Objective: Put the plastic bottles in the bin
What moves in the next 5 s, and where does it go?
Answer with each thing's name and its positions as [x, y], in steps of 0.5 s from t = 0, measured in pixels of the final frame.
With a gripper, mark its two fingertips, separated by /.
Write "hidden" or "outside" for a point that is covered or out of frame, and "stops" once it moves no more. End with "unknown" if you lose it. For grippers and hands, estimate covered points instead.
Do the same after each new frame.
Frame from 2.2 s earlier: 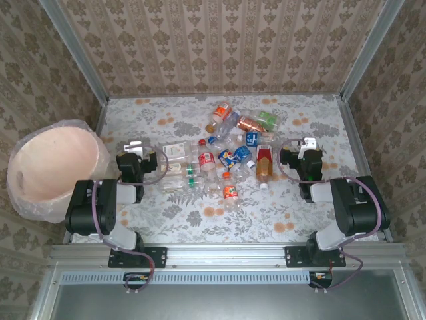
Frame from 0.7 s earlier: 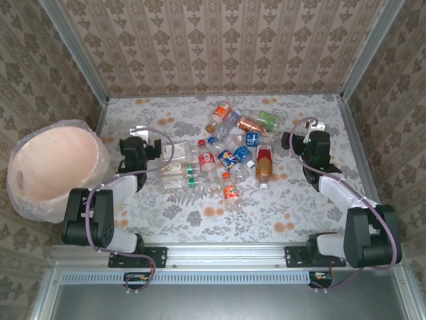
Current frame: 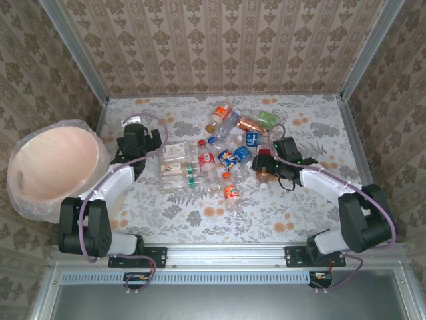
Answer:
amber tea bottle with red label: [264, 165] [266, 165] [267, 160] [257, 148] [239, 141] [229, 141] [205, 135] [167, 123] [107, 119] [60, 139] [78, 158]
robot's left gripper: [129, 138]/[152, 133] [135, 138]/[157, 130] [150, 134]/[172, 126] [191, 135]/[210, 131] [220, 138]/[236, 138] [222, 135]/[233, 134] [212, 132]/[224, 131] [170, 117]/[186, 116] [76, 101]/[100, 97] [33, 140]/[55, 131] [66, 155]/[82, 145]
robot's right gripper: [257, 164]/[277, 168] [257, 173]/[276, 176] [261, 173]/[275, 174] [250, 158]/[264, 157] [228, 154]/[239, 151] [221, 156]/[231, 152] [216, 155]/[231, 148] [228, 140]/[248, 131] [231, 138]/[253, 130] [231, 139]/[252, 131] [233, 143]/[254, 134]

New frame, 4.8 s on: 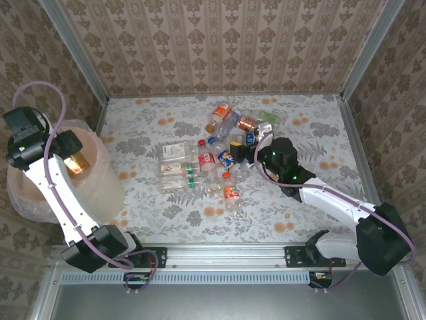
amber tea bottle with red label: [72, 157] [85, 159] [93, 160] [93, 168] [92, 176] [92, 181] hidden hidden hidden hidden hidden
clear bottle with orange cap and label: [230, 192] [230, 192] [230, 192] [230, 192] [230, 192] [230, 192] [230, 192] [231, 189] [232, 185] [233, 181] [233, 161]
cream bin with plastic liner: [65, 174] [70, 174] [77, 174] stops
robot's left gripper: [54, 153]/[72, 143] [80, 155]/[92, 144] [84, 158]/[97, 145] [82, 159]/[97, 143] [70, 156]/[89, 135] [91, 133]/[112, 119] [123, 118]/[145, 110] [125, 114]/[148, 105] [131, 115]/[153, 106] [140, 116]/[162, 108] [177, 120]/[197, 115]
robot's right gripper: [232, 142]/[253, 133] [233, 143]/[254, 135] [233, 144]/[254, 136] [237, 146]/[259, 140] [245, 153]/[267, 153] [237, 170]/[256, 166] [229, 195]/[249, 186] [228, 207]/[246, 197] [230, 203]/[242, 195] [232, 194]/[243, 186] [236, 162]/[249, 158]

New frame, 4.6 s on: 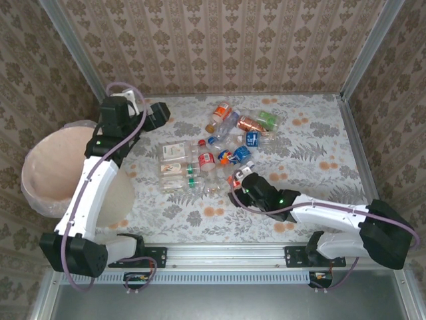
clear bottle with orange cap and label: [234, 180] [233, 157] [232, 136] [229, 132] [228, 131] [222, 129] [198, 125] [163, 121] hidden hidden [83, 176]
robot's left gripper: [143, 116]/[165, 108] [183, 120]/[202, 115] [217, 128]/[234, 126] [228, 129]/[239, 128] [229, 128]/[238, 127] [224, 127]/[232, 125] [206, 126]/[215, 124] [165, 116]/[178, 116] [99, 110]/[116, 108] [56, 144]/[72, 138] [65, 169]/[79, 162]
robot's right gripper: [232, 191]/[244, 184] [236, 159]/[248, 155] [225, 147]/[236, 143] [222, 143]/[233, 139] [216, 145]/[233, 138] [217, 148]/[236, 140] [228, 152]/[249, 146] [233, 148]/[255, 144] stops

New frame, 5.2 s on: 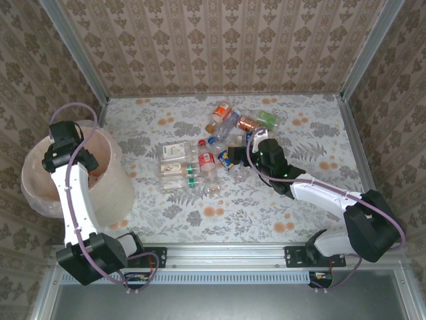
clear bottle with orange cap and label: [83, 176] hidden hidden hidden hidden hidden hidden hidden hidden [88, 185] hidden
water bottle with blue label and white cap: [257, 139] [257, 139] [257, 139] [257, 139] [257, 139] [257, 139] [256, 139] [257, 141] [260, 136] [255, 114] [223, 110]
robot's left gripper: [71, 172]/[84, 165] [59, 178]/[77, 169] [61, 170]/[85, 156] [87, 141]/[114, 129] [119, 121]/[143, 113] [138, 114]/[161, 108] [142, 114]/[164, 108] [144, 115]/[166, 109] [149, 115]/[170, 109] [176, 112]/[194, 108] [212, 114]/[226, 113]
robot's right gripper: [231, 147]/[253, 143] [230, 144]/[252, 141] [231, 145]/[252, 142] [246, 145]/[269, 142] [260, 145]/[281, 142] [259, 141]/[277, 130] [259, 143]/[271, 128] [262, 150]/[270, 138] [266, 151]/[274, 141] [255, 126]/[267, 121] [218, 126]/[227, 122]

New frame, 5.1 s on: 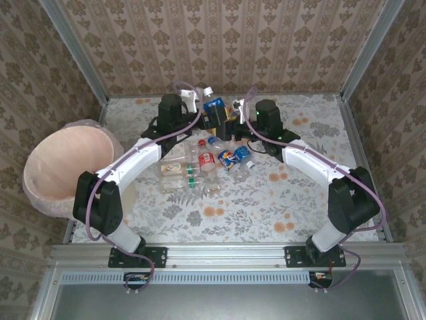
water bottle with blue label and white cap: [216, 111] [210, 109] [198, 106] hidden hidden [82, 175] [79, 183] hidden hidden hidden hidden
robot's left gripper: [213, 114]/[228, 112] [214, 108]/[222, 107] [162, 101]/[176, 99] [74, 118]/[94, 112] [52, 156]/[69, 148] [61, 172]/[82, 162] [65, 163]/[92, 150] [100, 130]/[123, 119] [110, 125]/[133, 117] [109, 125]/[132, 116] [113, 124]/[136, 116]
robot's right gripper: [214, 127]/[222, 123] [207, 126]/[218, 121] [237, 112]/[256, 108] [246, 117]/[268, 117] [248, 120]/[269, 120] [247, 118]/[270, 116] [249, 119]/[272, 119] [253, 128]/[275, 125] [256, 135]/[268, 127] [257, 143]/[264, 135] [259, 142]/[263, 137]

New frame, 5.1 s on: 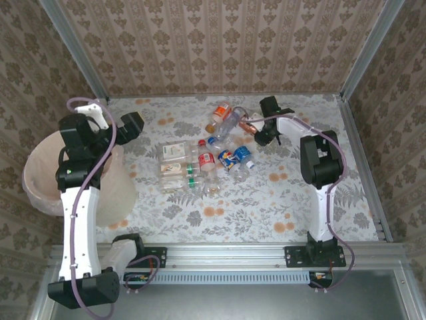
copper-brown labelled bottle: [253, 129] [258, 115] [233, 120] [222, 120] [210, 118] [175, 118] [119, 120] [63, 123] hidden hidden hidden
robot's left gripper: [116, 123]/[138, 115] [150, 113]/[167, 108] [201, 117]/[216, 115] [217, 115]/[229, 113] [216, 114]/[225, 113] [176, 103]/[188, 102] [121, 99]/[137, 99] [58, 111]/[77, 108] [28, 162]/[45, 155] [26, 175]/[47, 163] [75, 128]/[105, 119]
robot's right gripper: [260, 140]/[265, 135] [255, 128]/[262, 127] [226, 134]/[230, 134] [214, 136]/[217, 135] [211, 136]/[220, 133] [231, 124]/[248, 121] [244, 122]/[264, 122] [248, 121]/[269, 121] [249, 119]/[271, 119] [251, 120]/[273, 120] [252, 121]/[275, 122]

